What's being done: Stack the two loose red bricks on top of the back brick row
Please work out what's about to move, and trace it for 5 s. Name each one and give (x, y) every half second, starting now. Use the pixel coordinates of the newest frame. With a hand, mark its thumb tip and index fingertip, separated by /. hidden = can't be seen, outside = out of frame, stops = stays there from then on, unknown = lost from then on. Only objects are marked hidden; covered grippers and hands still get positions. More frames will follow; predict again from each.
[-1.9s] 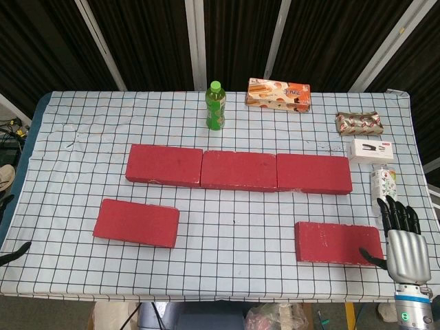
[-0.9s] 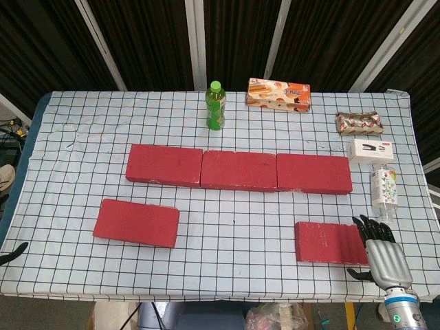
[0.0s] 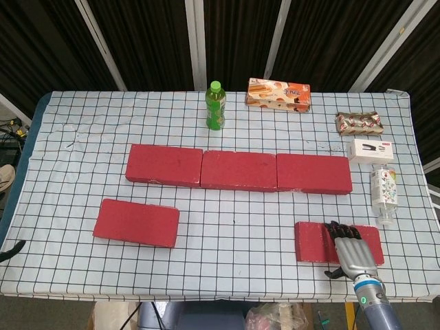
red brick: (339, 243) (339, 243) (339, 243) (340, 235) (336, 202) (317, 167) (297, 162) (285, 167) stops
right robot hand: (325, 272)/(325, 223) (322, 266)/(319, 219) (322, 263)/(321, 219) (322, 254)/(322, 210) (318, 222)/(319, 177) (299, 184)/(299, 141) (278, 178)/(280, 137) (268, 183)/(269, 143) stops

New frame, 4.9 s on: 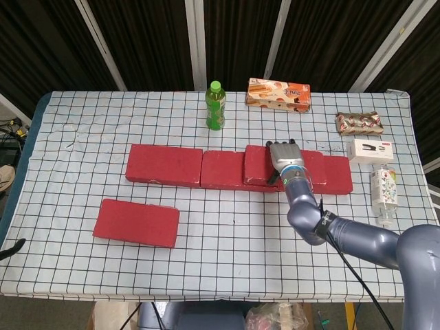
left robot hand: (25, 240)/(1, 192) (24, 240)/(1, 192) (23, 240)/(1, 192) (23, 240)/(1, 192) (23, 240)/(0, 192) (22, 240)/(0, 192) (21, 239)/(0, 192) (22, 239)/(1, 192) (36, 241)/(21, 194) (59, 243)/(48, 195) (88, 247)/(86, 196)
right robot hand: (268, 183)/(267, 144) (267, 184)/(266, 145) (266, 184)/(265, 145) (266, 184)/(265, 145) (267, 184)/(265, 145) (268, 185)/(265, 143) (269, 185)/(265, 143) (267, 177)/(264, 130) (311, 204)/(315, 152) (347, 240)/(360, 186) (356, 256)/(376, 204)

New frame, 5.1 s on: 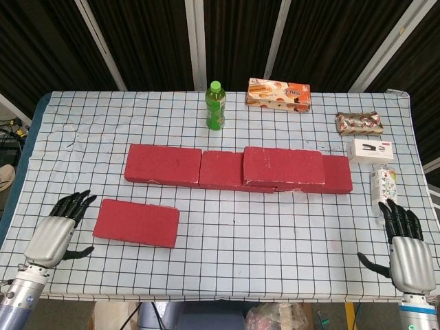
red brick: (137, 223) (137, 223) (137, 223) (137, 223) (140, 223) (140, 223) (140, 223) (140, 223) (140, 220) (146, 199) (166, 167)
left robot hand: (93, 248)/(96, 197) (98, 248)/(111, 199) (114, 240)/(129, 195) (121, 239)/(136, 195) (122, 239)/(137, 196) (123, 243)/(139, 200) (126, 244)/(141, 201) (126, 242)/(141, 199) (127, 239)/(140, 198) (129, 217)/(144, 175) (148, 185)/(162, 142)
right robot hand: (358, 254)/(379, 203) (358, 255)/(379, 204) (359, 255)/(380, 204) (359, 255)/(379, 205) (359, 255)/(380, 204) (359, 256)/(380, 205) (359, 256)/(380, 206) (358, 255)/(379, 206) (357, 255)/(377, 206) (360, 254)/(382, 205) (365, 252)/(388, 204)

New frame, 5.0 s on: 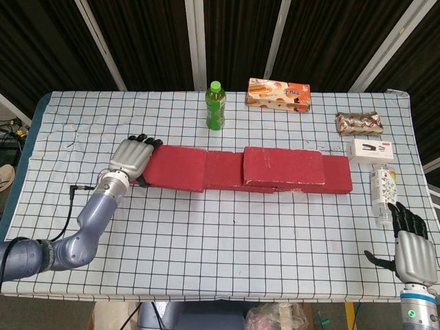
red brick: (166, 167) (178, 164) (189, 162) (196, 162) (196, 159) (198, 162) (201, 162) stops
left robot hand: (148, 185)/(162, 142) (164, 180)/(174, 140) (177, 177)/(185, 138) (184, 177)/(193, 138) (184, 174)/(192, 135) (186, 177)/(195, 138) (189, 177)/(197, 138) (190, 179)/(199, 139) (192, 179)/(200, 138) stops
right robot hand: (365, 252)/(388, 204) (370, 247)/(397, 199) (375, 245)/(403, 197) (378, 244)/(407, 197) (378, 245)/(408, 197) (378, 245)/(408, 198) (379, 245)/(408, 198) stops

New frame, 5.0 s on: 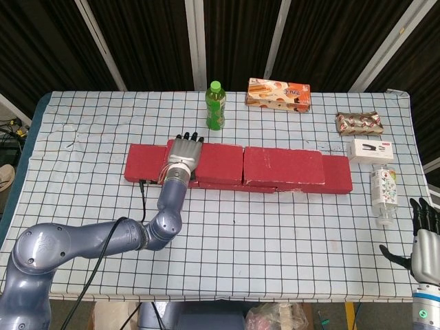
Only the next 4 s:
left robot hand: (194, 179)/(202, 138) (196, 177)/(206, 133) (158, 171)/(167, 132) (130, 171)/(136, 135) (140, 179)/(148, 144) (149, 185)/(159, 151) (158, 186)/(168, 153) (153, 186)/(163, 153) (120, 187)/(124, 146)
right robot hand: (380, 245)/(411, 199) (382, 246)/(412, 200) (379, 247)/(409, 200) (377, 247)/(406, 200) (377, 247)/(406, 200) (377, 247)/(406, 200) (377, 247)/(406, 200) (377, 247)/(406, 200) (370, 249)/(395, 201)

